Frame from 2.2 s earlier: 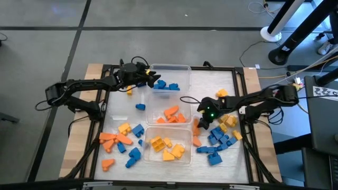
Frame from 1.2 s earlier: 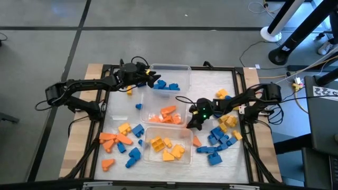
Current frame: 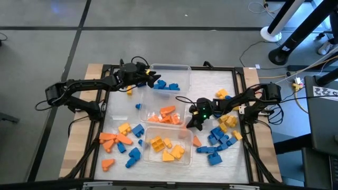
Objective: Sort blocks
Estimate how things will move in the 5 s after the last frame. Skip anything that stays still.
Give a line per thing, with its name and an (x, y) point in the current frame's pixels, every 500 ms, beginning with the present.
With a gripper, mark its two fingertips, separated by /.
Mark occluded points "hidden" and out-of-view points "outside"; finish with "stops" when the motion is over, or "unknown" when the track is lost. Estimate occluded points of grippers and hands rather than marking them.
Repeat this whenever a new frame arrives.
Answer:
clear tub of orange blocks: (163, 108) (163, 108) (163, 108) (162, 108) (160, 108) (160, 108) (160, 108) (159, 108) (157, 108) (155, 108) (154, 108)
robot's right gripper: (187, 128)/(187, 127) (189, 132)/(189, 129) (186, 129)/(187, 126) (185, 128)/(185, 125) (184, 131)/(184, 129) (182, 129)/(183, 126) (183, 131)/(184, 128) (183, 130)/(184, 128) (181, 128)/(182, 127) (180, 128)/(180, 128) (183, 127)/(183, 127)

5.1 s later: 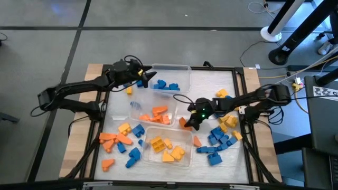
orange sloped block: (185, 125) (184, 113) (182, 101) (175, 102) (172, 105) (172, 109) (173, 112) (178, 113) (181, 113) stops
clear tub of orange blocks: (154, 108) (154, 108) (154, 108) (160, 109) (164, 109) (166, 110) (168, 110) (172, 110) stops
robot's left gripper: (152, 67)/(156, 72) (136, 73)/(140, 78) (125, 89)/(131, 92) (132, 100)/(138, 103) (141, 106)/(146, 110) (132, 104)/(137, 108) (130, 102)/(136, 105) (132, 101)/(136, 106) (136, 101)/(135, 109) (138, 101)/(135, 108) (136, 104)/(135, 108)
robot's right gripper: (185, 126)/(185, 126) (190, 109)/(190, 109) (183, 102)/(183, 102) (175, 104)/(175, 103) (173, 105)/(173, 105) (173, 106)/(173, 104) (174, 115)/(174, 112) (177, 114)/(177, 112) (178, 109)/(178, 106) (181, 107)/(180, 104) (182, 107)/(181, 104)

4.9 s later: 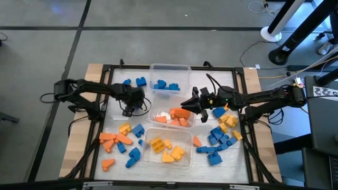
small blue block: (136, 106) (135, 104) (141, 90) (155, 76) (163, 74) (167, 77) (170, 80) stops
robot's left gripper: (136, 103)/(134, 109) (134, 105)/(134, 108) (140, 91)/(140, 95) (159, 68)/(161, 73) (161, 71)/(165, 78) stops
robot's right gripper: (181, 107)/(181, 104) (193, 106)/(192, 103) (203, 102)/(203, 99) (208, 105)/(208, 102) (208, 110)/(208, 107) (208, 125)/(207, 120) (213, 138)/(214, 135) (212, 139)/(216, 136) (210, 145)/(214, 141) (208, 143)/(213, 140) (211, 142)/(216, 139)

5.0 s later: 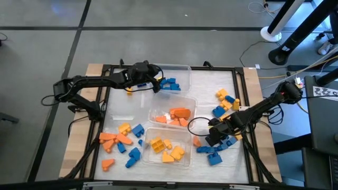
small blue block: hidden hidden hidden (209, 132) (209, 115) (205, 92) (193, 80) (182, 77) (180, 85) (181, 89) (181, 89)
robot's left gripper: (161, 71)/(165, 78) (161, 71)/(165, 78) (161, 71)/(165, 78) (161, 70)/(164, 77) (149, 65)/(154, 72) (135, 74)/(140, 80) (125, 79)/(132, 81) (119, 89)/(126, 87) (123, 89)/(130, 86) (123, 86)/(128, 82) (123, 87)/(128, 82)
robot's right gripper: (211, 142)/(216, 139) (210, 141)/(215, 139) (209, 142)/(214, 139) (208, 140)/(211, 138) (204, 119)/(207, 117) (201, 94)/(204, 92) (188, 78)/(191, 75) (179, 77)/(181, 73) (178, 78)/(181, 73) (179, 72)/(181, 67) (179, 72)/(181, 67)

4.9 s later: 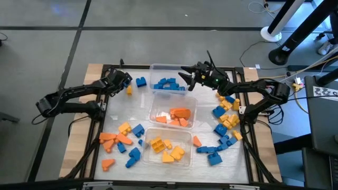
small blue block: (127, 83) (127, 83) hidden hidden hidden hidden (154, 76) (157, 77) (157, 83) stops
robot's left gripper: (123, 86)/(128, 81) (126, 85)/(130, 80) (129, 83)/(133, 80) (132, 80)/(132, 79) (135, 72)/(135, 72) (145, 70)/(145, 70) (156, 78)/(156, 78) (158, 79)/(160, 79) (159, 85)/(160, 88) (157, 82)/(159, 84) (155, 84)/(157, 86)
robot's right gripper: (179, 72)/(181, 67) (179, 72)/(181, 67) (179, 72)/(181, 67) (179, 72)/(181, 67) (179, 72)/(181, 67) (187, 66)/(189, 59) (188, 70)/(189, 63) (198, 79)/(200, 73) (203, 83)/(206, 77) (208, 93)/(211, 89) (213, 99)/(217, 95)

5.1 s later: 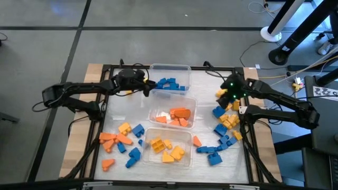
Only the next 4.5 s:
small blue block: hidden hidden hidden hidden hidden hidden hidden (195, 76) (176, 77) (174, 83)
robot's left gripper: (156, 83)/(157, 85) (155, 81)/(157, 84) (155, 81)/(157, 84) (155, 81)/(157, 84) (155, 81)/(157, 84) (155, 81)/(157, 84) (155, 81)/(157, 84) (155, 80)/(156, 83) (148, 84)/(149, 87) (136, 109)/(135, 111)
robot's right gripper: (217, 101)/(221, 96) (229, 97)/(234, 92) (227, 101)/(231, 95) (226, 101)/(230, 95) (227, 102)/(230, 97) (224, 99)/(226, 96) (215, 93)/(217, 90) (192, 71)/(194, 68) (174, 78)/(175, 75) (171, 81)/(172, 76)

